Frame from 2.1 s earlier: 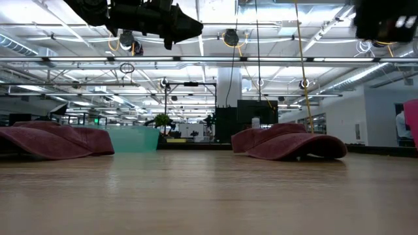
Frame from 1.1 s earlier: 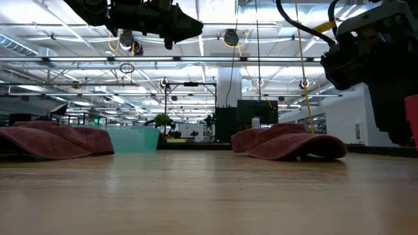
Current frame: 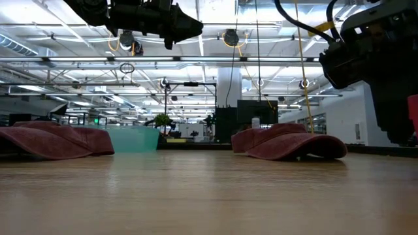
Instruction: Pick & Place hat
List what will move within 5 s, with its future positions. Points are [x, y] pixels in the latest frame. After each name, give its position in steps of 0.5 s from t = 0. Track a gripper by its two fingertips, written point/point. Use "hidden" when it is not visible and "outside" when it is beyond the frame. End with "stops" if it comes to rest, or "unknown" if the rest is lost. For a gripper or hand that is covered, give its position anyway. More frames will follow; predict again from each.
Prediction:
robot's left gripper: [203, 31]/[204, 26] [203, 31]/[204, 27] [203, 31]/[204, 27] [201, 33]/[202, 29] [202, 27]/[203, 22] [217, 37]/[216, 32] [230, 51]/[230, 48] [229, 54]/[228, 51] [227, 58]/[227, 54] [225, 66]/[224, 62] [240, 52]/[240, 49]
robot's right gripper: [402, 122]/[411, 132] [413, 122]/outside [396, 122]/[400, 131] [313, 90]/[313, 98] [269, 66]/[270, 67] [273, 58]/[275, 58] [274, 63]/[276, 62] [286, 50]/[285, 53] [276, 60]/[276, 62] [280, 58]/[277, 60] [274, 52]/[272, 53]

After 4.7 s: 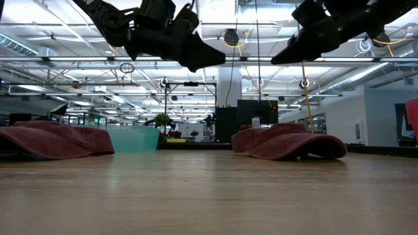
maroon baseball cap: [289, 142] [289, 142] [289, 142] [289, 142] [289, 142] [289, 142] [289, 142] [289, 142] [289, 142] [289, 142] [282, 134]
robot's left gripper: [226, 61]/[225, 58] [259, 65]/[260, 61] [287, 87]/[290, 84] [294, 111]/[298, 109] [287, 118]/[298, 114] [287, 124]/[295, 121] [283, 126]/[289, 125] [260, 92]/[264, 90] [244, 92]/[246, 89] [236, 94]/[239, 90] [215, 94]/[218, 91]
robot's right gripper: [278, 56]/[275, 58] [274, 52]/[272, 53] [291, 26]/[291, 29] [293, 27]/[294, 31] [292, 27]/[292, 32] [292, 26]/[292, 32] [293, 29]/[292, 35] [305, 66]/[304, 70] [293, 96]/[289, 99] [295, 117]/[290, 119] [295, 119]/[294, 119]

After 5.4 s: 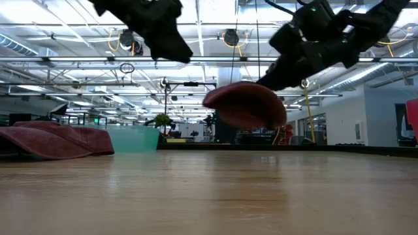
maroon baseball cap: [247, 104] [194, 101] [199, 101] [199, 100] [198, 100] [196, 99] [197, 98] [196, 100] [175, 93] [146, 93] [124, 98]
robot's left gripper: [191, 63]/[193, 59] [177, 57]/[174, 53] [177, 54]/[175, 57] [179, 77]/[178, 88] [184, 69]/[185, 80] [189, 71]/[190, 81] [190, 75]/[191, 79] [187, 76]/[187, 76] [170, 75]/[171, 77] [147, 68]/[147, 69] [128, 75]/[128, 75]
robot's right gripper: [261, 84]/[261, 84] [210, 81]/[210, 81] [209, 83]/[209, 83] [209, 82]/[210, 82] [210, 82]/[210, 82] [208, 80]/[208, 80] [208, 80]/[208, 80] [208, 80]/[208, 81] [207, 69]/[208, 74] [221, 63]/[220, 68] [227, 62]/[226, 67]

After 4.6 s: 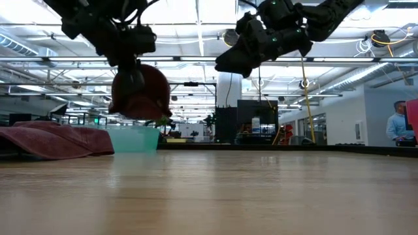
maroon baseball cap: [140, 93] [120, 99] [113, 105] [115, 111] [117, 118] [117, 123] [113, 131] [108, 137] stops
robot's left gripper: [143, 72]/[143, 73] [123, 75]/[124, 76] [110, 96]/[110, 97] [121, 102]/[121, 104] [119, 103]/[120, 105] [119, 101]/[125, 110] [140, 95]/[147, 98] [135, 101]/[141, 103] [132, 128]/[136, 129] [121, 132]/[125, 134] [127, 114]/[130, 115]
robot's right gripper: [222, 60]/[222, 65] [227, 62]/[227, 68] stops

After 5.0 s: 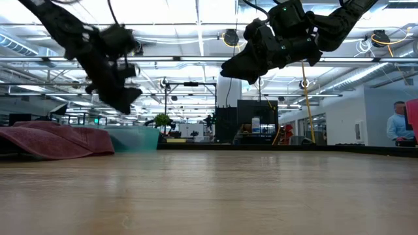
maroon baseball cap: [51, 140] [51, 140] [51, 140] [51, 140] [51, 140] [50, 140] [49, 139] [65, 128] [100, 106] [134, 76] [133, 66]
robot's left gripper: [127, 114]/[130, 115] [139, 69]/[141, 67] [128, 80]/[126, 78] [76, 76]/[68, 76] [1, 116]/outside [25, 125]/outside [27, 125]/outside [34, 104]/[33, 105] [93, 56]/[92, 57] [123, 24]/[123, 24] [124, 23]/[124, 23]
robot's right gripper: [229, 64]/[228, 69] [230, 66]/[229, 72] [233, 67]/[232, 72] [242, 55]/[240, 62] [252, 53]/[248, 62] [260, 46]/[253, 56] [264, 48]/[257, 59] [264, 48]/[257, 59] [264, 48]/[257, 59] [268, 53]/[260, 64] [276, 66]/[268, 76]

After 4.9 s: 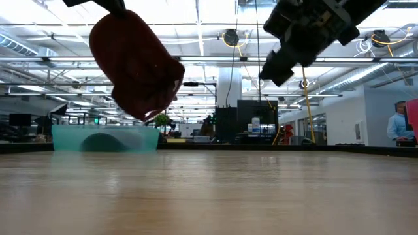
maroon baseball cap: [137, 66] [121, 66] [112, 75] [106, 86] [106, 90] [106, 99] [105, 113] [104, 122] [103, 127] stops
robot's left gripper: [126, 20]/[125, 21] [113, 25]/[113, 26] [100, 44]/[99, 44] [97, 56]/[97, 56] [107, 54]/[106, 55] [102, 67]/[102, 68] [105, 90]/[104, 92] [110, 106]/[109, 108] [108, 115]/[106, 119] [115, 91]/[111, 100] [117, 76]/[118, 82]
robot's right gripper: [271, 59]/[264, 69] [280, 73]/[273, 83] [280, 73]/[273, 83] [270, 66]/[264, 75] [268, 63]/[262, 73] [268, 63]/[262, 73] [265, 66]/[260, 75] stops

